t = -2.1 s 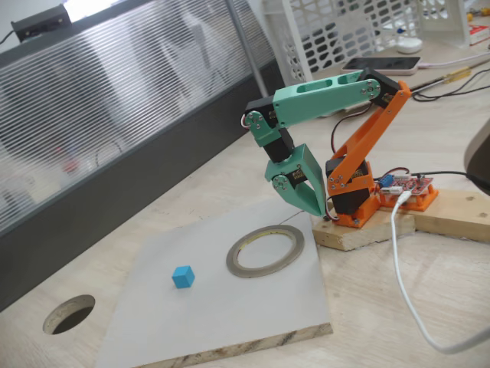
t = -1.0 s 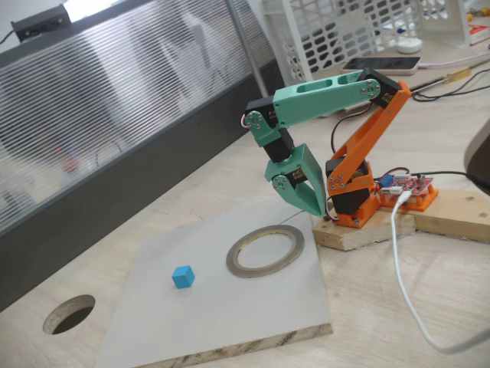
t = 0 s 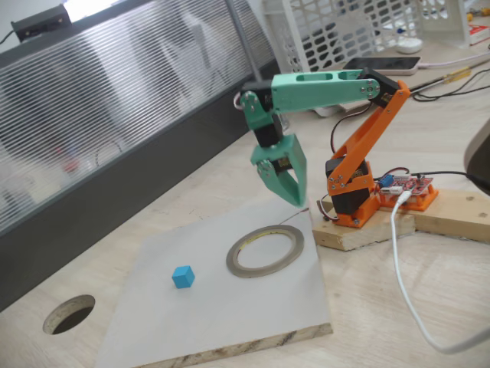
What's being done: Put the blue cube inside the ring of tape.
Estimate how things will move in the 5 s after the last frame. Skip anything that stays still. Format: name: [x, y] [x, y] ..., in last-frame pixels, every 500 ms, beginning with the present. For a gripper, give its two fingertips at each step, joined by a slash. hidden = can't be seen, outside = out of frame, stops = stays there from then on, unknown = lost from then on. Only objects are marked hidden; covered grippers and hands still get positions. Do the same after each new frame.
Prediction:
green robot gripper: [299, 207]/[302, 205] [266, 217]/[269, 215] [233, 227]/[236, 225] [198, 247]/[201, 245] [178, 259]/[181, 257] [171, 272]/[175, 270] [170, 273]/[175, 270] [167, 274]/[175, 270] [150, 276]/[180, 269] [152, 275]/[193, 267] [152, 275]/[196, 267]

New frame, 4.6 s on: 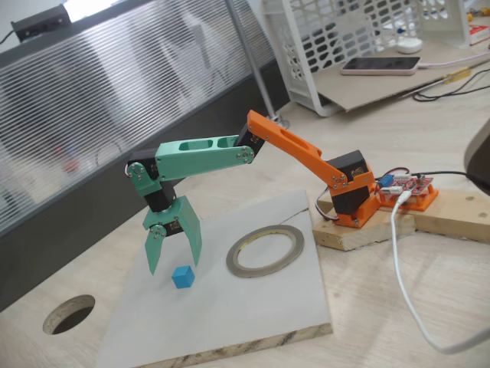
green robot gripper: [152, 275]/[196, 267] [152, 275]/[196, 267] [152, 275]/[196, 267] [152, 276]/[196, 268] [157, 281]/[199, 272] [161, 286]/[203, 276] [162, 287]/[204, 277] [162, 287]/[204, 278] [171, 286]/[202, 279] [183, 284]/[200, 280] [180, 284]/[197, 281]

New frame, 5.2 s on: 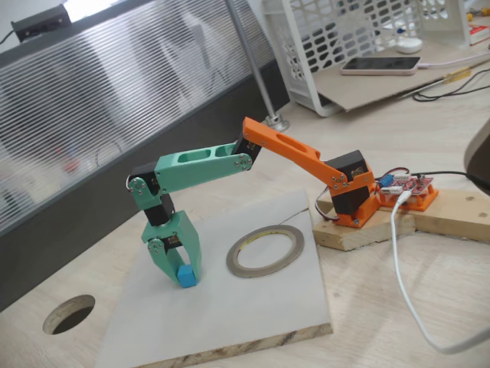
blue cube: [187, 276] [194, 248] [214, 217] [245, 215] [268, 224] [266, 231] [264, 235] [264, 235] [262, 238] [258, 245] [253, 253]
green robot gripper: [179, 284]/[197, 281] [187, 256]/[203, 252] [207, 225]/[222, 222] [238, 224]/[254, 220] [260, 232]/[278, 228] [257, 238]/[275, 235] [256, 241]/[273, 239] [256, 241]/[273, 239] [253, 242]/[272, 239] [246, 242]/[269, 240] [238, 241]/[269, 240]

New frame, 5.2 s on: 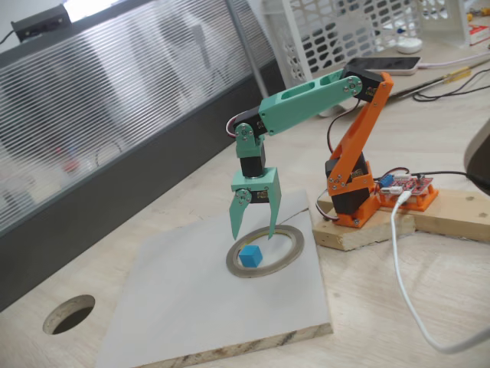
green robot gripper: [235, 240]/[269, 240] [238, 227]/[268, 226] [242, 215]/[268, 213] [245, 202]/[268, 199] [266, 207]/[281, 204] [286, 211]/[295, 209] [303, 214]/[306, 212] [306, 213]/[309, 212] [309, 213]/[312, 211] stops

